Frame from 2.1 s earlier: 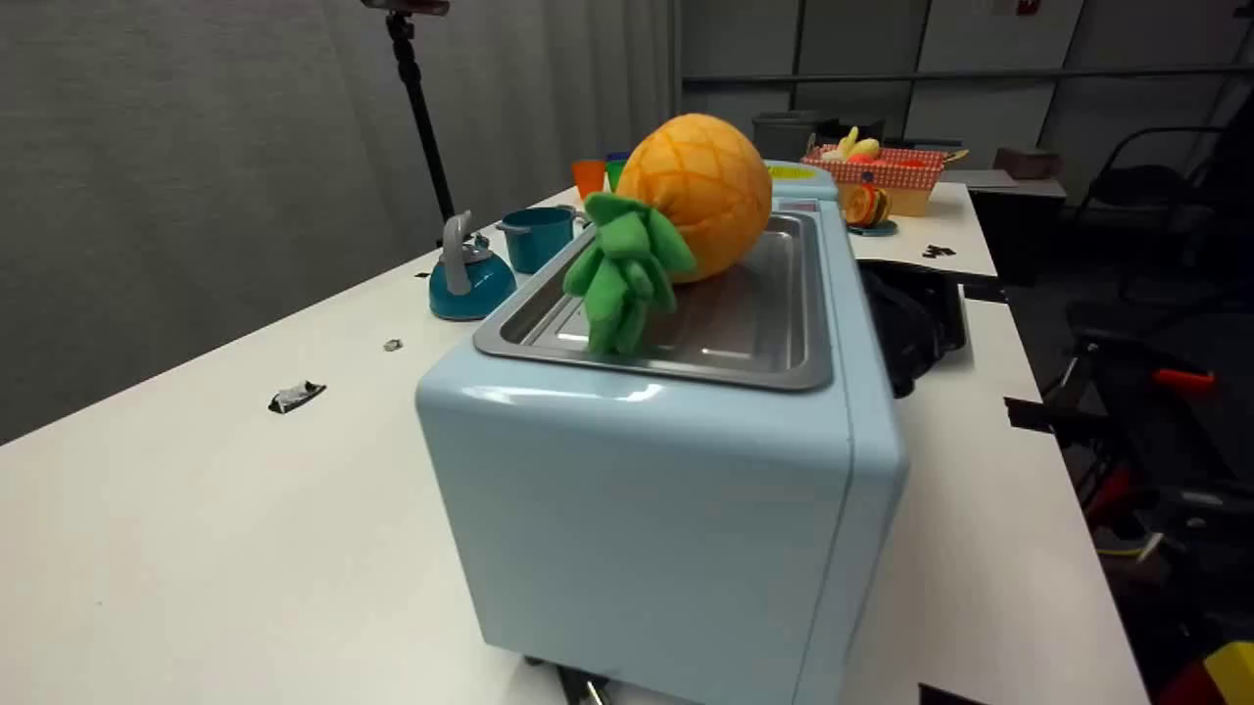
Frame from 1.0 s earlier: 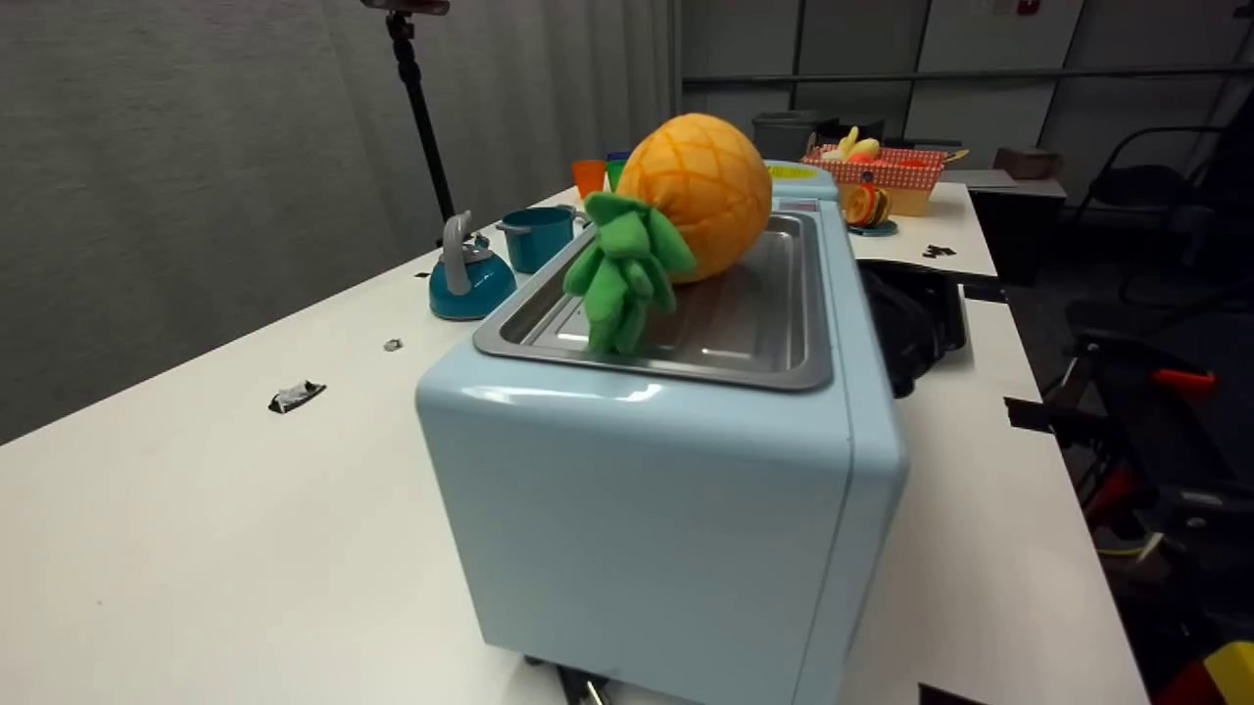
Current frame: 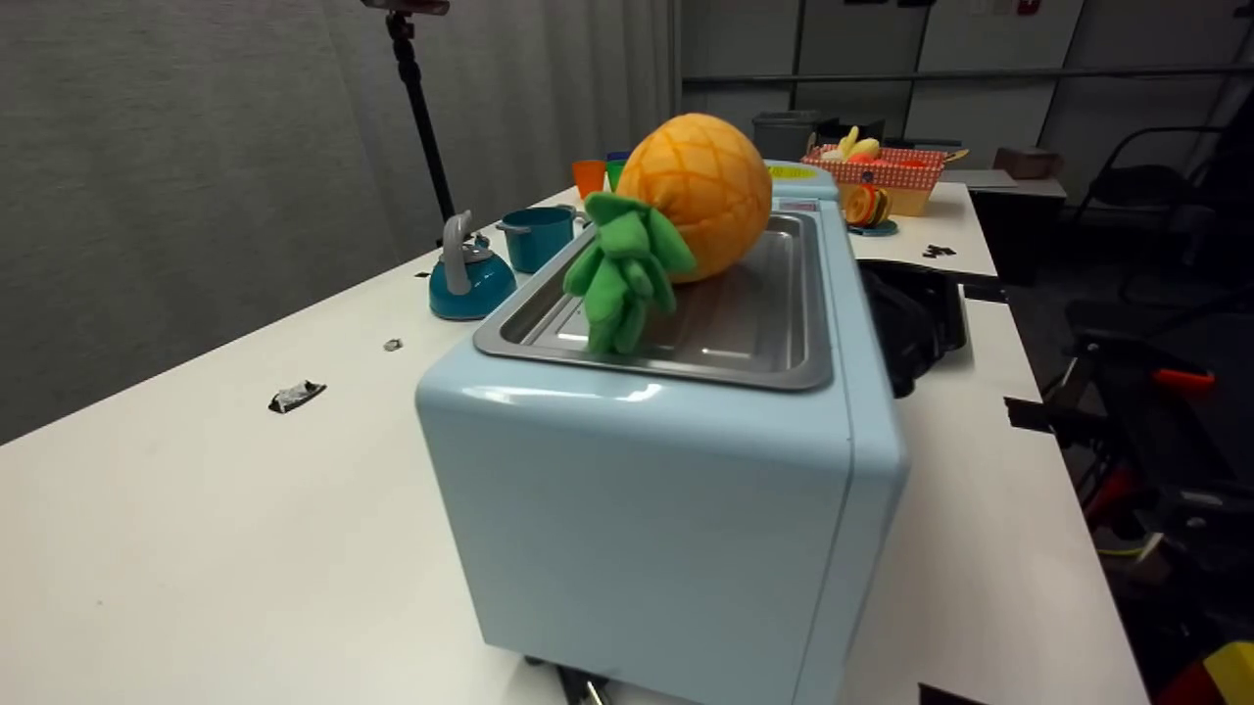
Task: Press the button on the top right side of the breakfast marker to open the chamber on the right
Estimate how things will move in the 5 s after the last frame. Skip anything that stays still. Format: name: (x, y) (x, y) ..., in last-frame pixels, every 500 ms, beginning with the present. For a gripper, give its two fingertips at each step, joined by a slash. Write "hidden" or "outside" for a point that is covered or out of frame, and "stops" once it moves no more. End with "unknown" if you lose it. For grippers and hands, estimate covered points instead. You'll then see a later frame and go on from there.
gripper: (911, 8)/(863, 7) (787, 51)/(722, 53) (774, 59)/(708, 63) (779, 70)/(716, 79) (761, 92)/(699, 111) (744, 137)/(693, 154) (706, 148)/(694, 151) (701, 152)/(701, 152) (724, 159)/(723, 160) (732, 170)/(731, 170) (735, 178)/(734, 178)

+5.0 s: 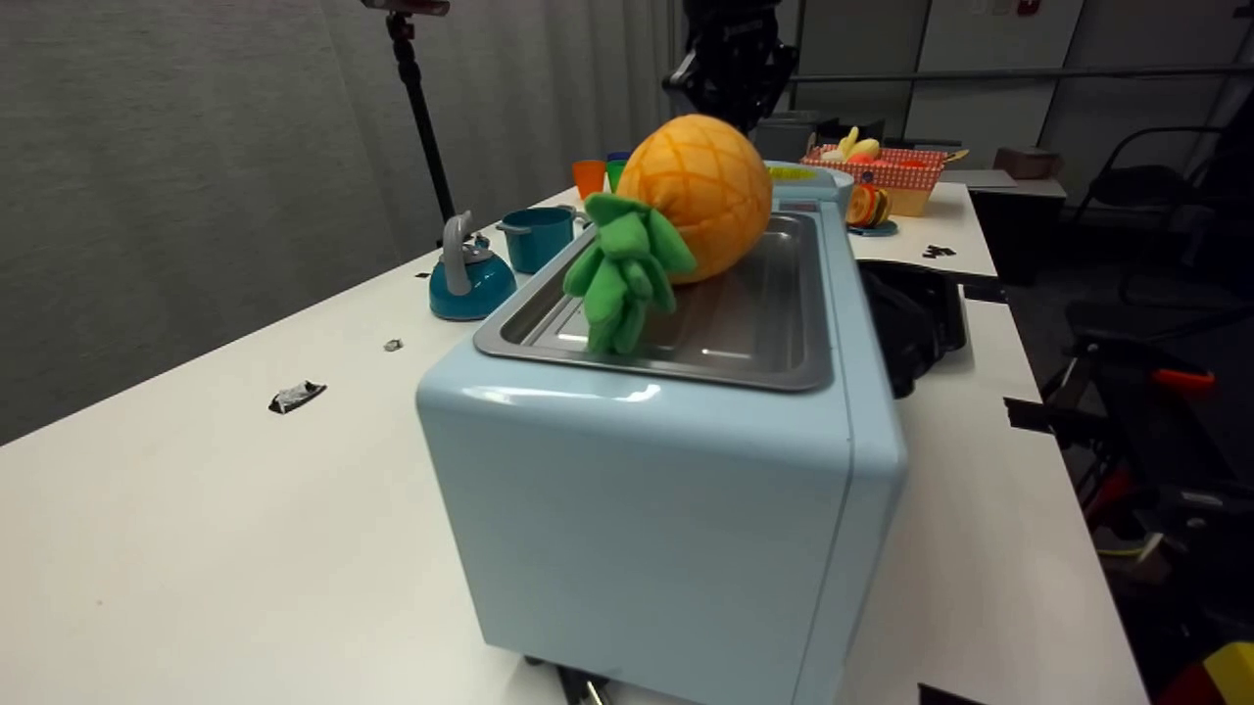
gripper: (735, 178)/(734, 178) (733, 177)/(733, 177) (721, 167)/(720, 167) (681, 140)/(680, 141) (691, 131)/(691, 131) (714, 129)/(714, 129) (740, 164)/(739, 164) (720, 172)/(720, 172) stops

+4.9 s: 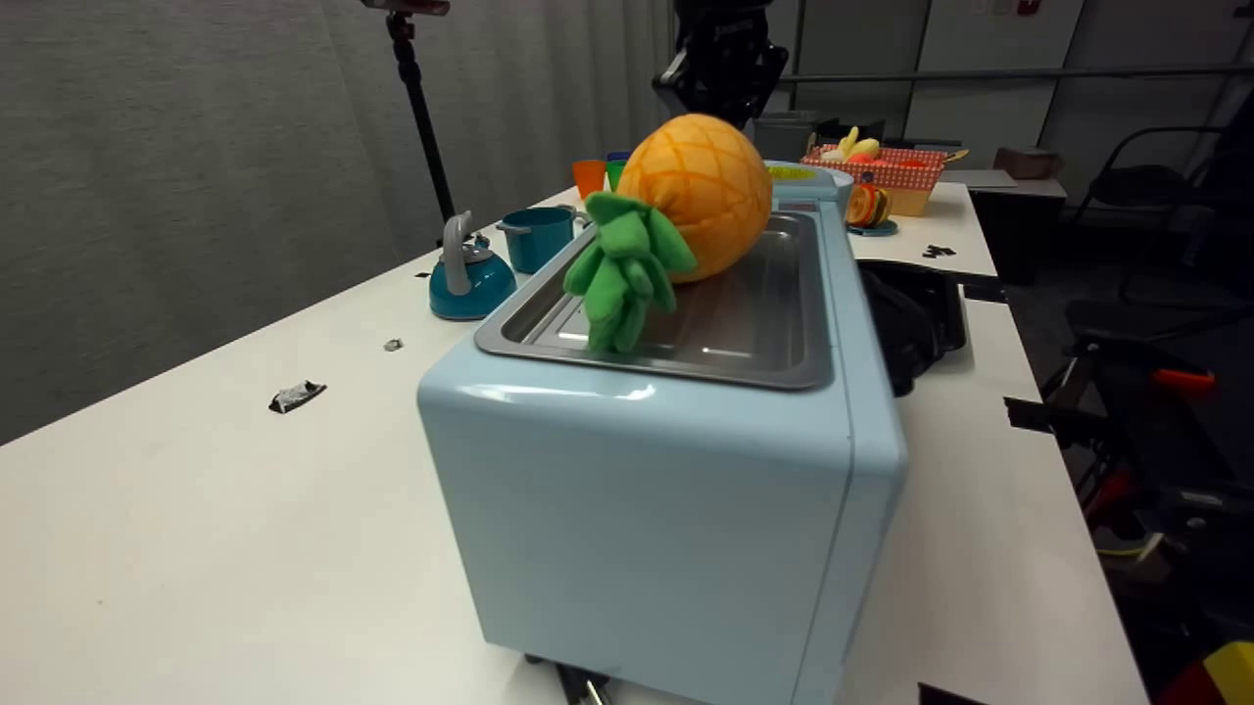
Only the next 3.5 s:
gripper: (723, 178)/(723, 179) (723, 178)/(722, 179) (721, 176)/(720, 176) (679, 99)/(678, 100) (671, 1)/(670, 1) outside outside outside

